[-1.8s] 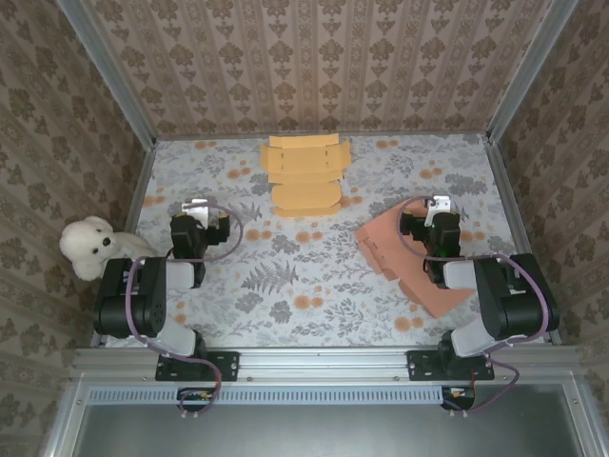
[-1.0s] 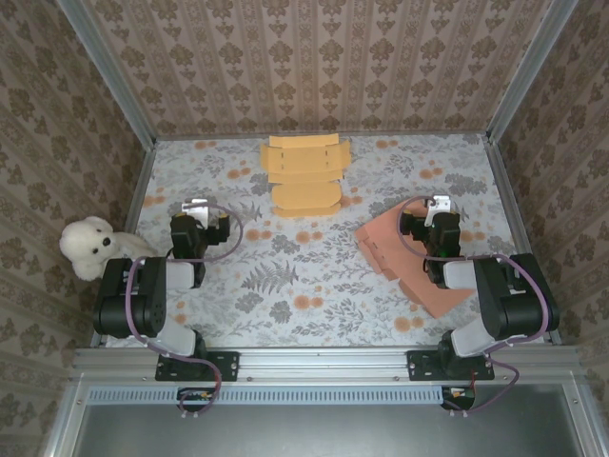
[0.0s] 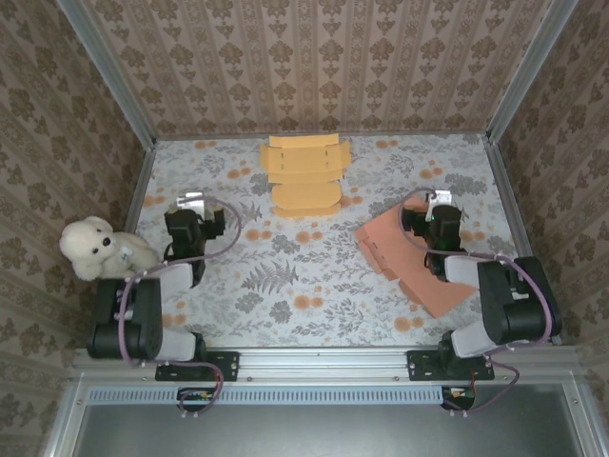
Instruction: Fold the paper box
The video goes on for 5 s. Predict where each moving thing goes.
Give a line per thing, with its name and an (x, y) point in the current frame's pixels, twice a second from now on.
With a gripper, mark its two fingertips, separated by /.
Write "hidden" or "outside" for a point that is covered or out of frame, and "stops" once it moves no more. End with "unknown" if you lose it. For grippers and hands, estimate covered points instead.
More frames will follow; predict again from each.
yellow paper box: (305, 174) (305, 174) (305, 174) (305, 174) (304, 183) (305, 219) (309, 245) (309, 251) stops
robot's left gripper: (178, 212)/(213, 211) (185, 186)/(217, 174) (232, 161)/(259, 154) (251, 162)/(269, 157) (267, 168)/(267, 168) (262, 196)/(262, 196) (267, 222)/(267, 222) (266, 227)/(267, 227) (260, 227)/(260, 227) stops
robot's right gripper: (410, 209)/(443, 211) (421, 163)/(455, 174) (367, 173)/(400, 174) (338, 185)/(370, 181) (330, 189)/(361, 183) (313, 209)/(343, 199) (311, 217)/(329, 196) (326, 217)/(329, 195) (329, 216)/(330, 201) (329, 214)/(330, 203) (328, 214)/(328, 209)

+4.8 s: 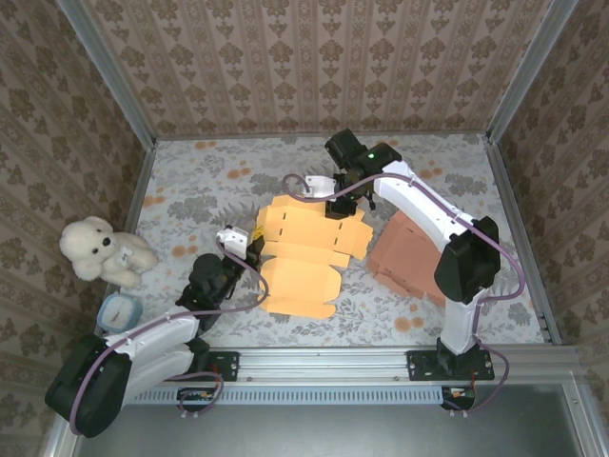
robot's left gripper: (260, 229)/(260, 229) (261, 229)/(261, 229) (248, 224)/(258, 228) (259, 218)/(268, 220) (261, 216)/(268, 216) (263, 211)/(270, 210) (275, 212)/(282, 211) (290, 213)/(296, 213) (267, 223)/(273, 223) (256, 233)/(268, 231) (258, 233)/(274, 230)

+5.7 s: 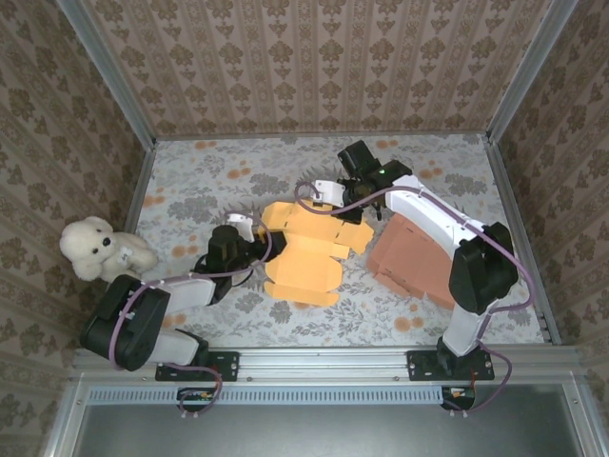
yellow paper box: (311, 249) (314, 241) (316, 239) (315, 239) (316, 237) (316, 236) (315, 240) (316, 255) (319, 254) (323, 252) (325, 249)
robot's left gripper: (271, 234)/(284, 234) (276, 231)/(291, 232) (273, 234)/(289, 234) (270, 227)/(286, 226) (283, 221)/(298, 221) (295, 224)/(307, 224) (277, 223)/(290, 225) (238, 237)/(256, 237) (242, 245)/(261, 246) (253, 247)/(270, 250) (271, 245)/(287, 250)

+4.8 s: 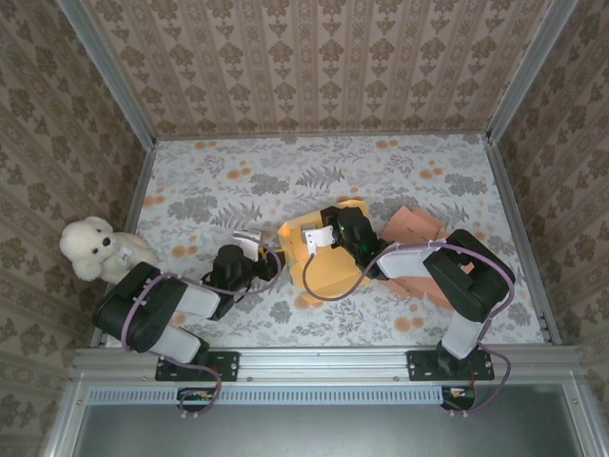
yellow paper box: (324, 250) (326, 247) (327, 247) (327, 248) (322, 248) (314, 250) (310, 251) (309, 259) stops
robot's left gripper: (267, 247)/(282, 252) (274, 242)/(290, 248) (278, 242)/(294, 247) (281, 236)/(298, 241) (286, 234)/(297, 237) (282, 228)/(284, 228) (282, 227)/(284, 227) (285, 230)/(287, 230) (287, 231)/(290, 232) (285, 230)/(294, 234) (283, 226)/(290, 230)
robot's right gripper: (322, 213)/(322, 212) (323, 211)/(323, 211) (323, 214)/(322, 214) (323, 216)/(323, 215) (323, 216)/(323, 216) (321, 218)/(320, 216) (324, 228)/(326, 214) (320, 222)/(331, 208) (320, 234)/(332, 222) (322, 230)/(333, 220) (323, 229)/(333, 220)

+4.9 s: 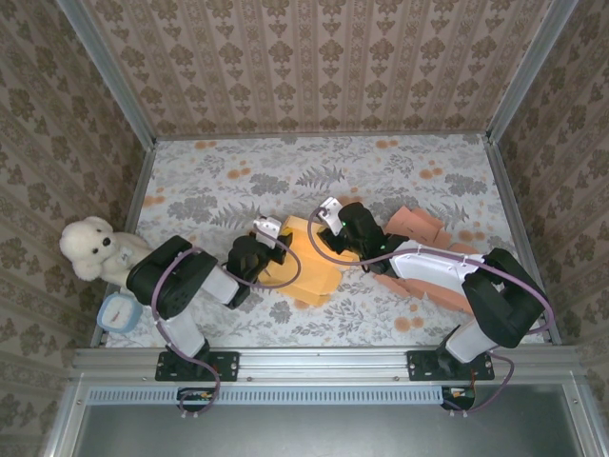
robot's right gripper: (323, 229)/(333, 220) (323, 229)/(333, 220) (324, 227)/(335, 219) (333, 213)/(348, 208) (333, 224)/(349, 222) (323, 226)/(338, 227) (324, 229)/(337, 230) (334, 236)/(350, 235) (342, 237)/(358, 236) (345, 236)/(362, 236) (342, 241)/(358, 241)

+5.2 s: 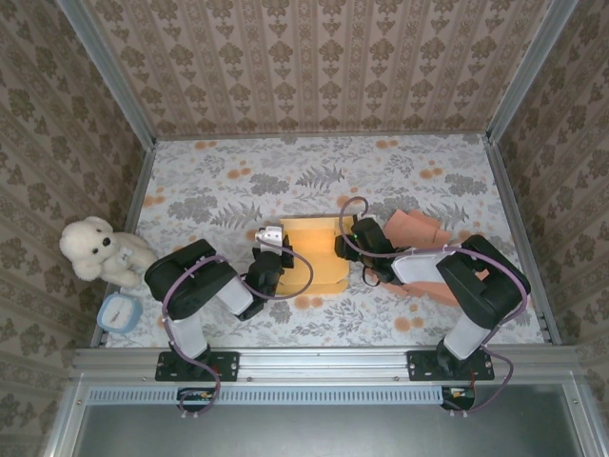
yellow paper box: (315, 254) (312, 255) (310, 258) (305, 258) (297, 256) (290, 254) (289, 257) (290, 260) (295, 259) (303, 255) (310, 253)
robot's left gripper: (280, 233)/(281, 233) (279, 232)/(280, 232) (279, 233)/(280, 233) (267, 232)/(267, 232) (263, 230)/(264, 230) (259, 232)/(260, 232) (260, 233)/(260, 233) (262, 235)/(263, 235) (270, 235)/(270, 235) (273, 235)/(274, 235) (278, 235)/(279, 235)
robot's right gripper: (340, 242)/(356, 242) (332, 239)/(345, 240) (318, 247)/(331, 246) (326, 241)/(341, 238) (340, 236)/(355, 227) (341, 242)/(356, 229) (343, 242)/(357, 232) (334, 248)/(346, 237) (323, 250)/(332, 242) (322, 242)/(333, 236) (334, 229)/(340, 227)

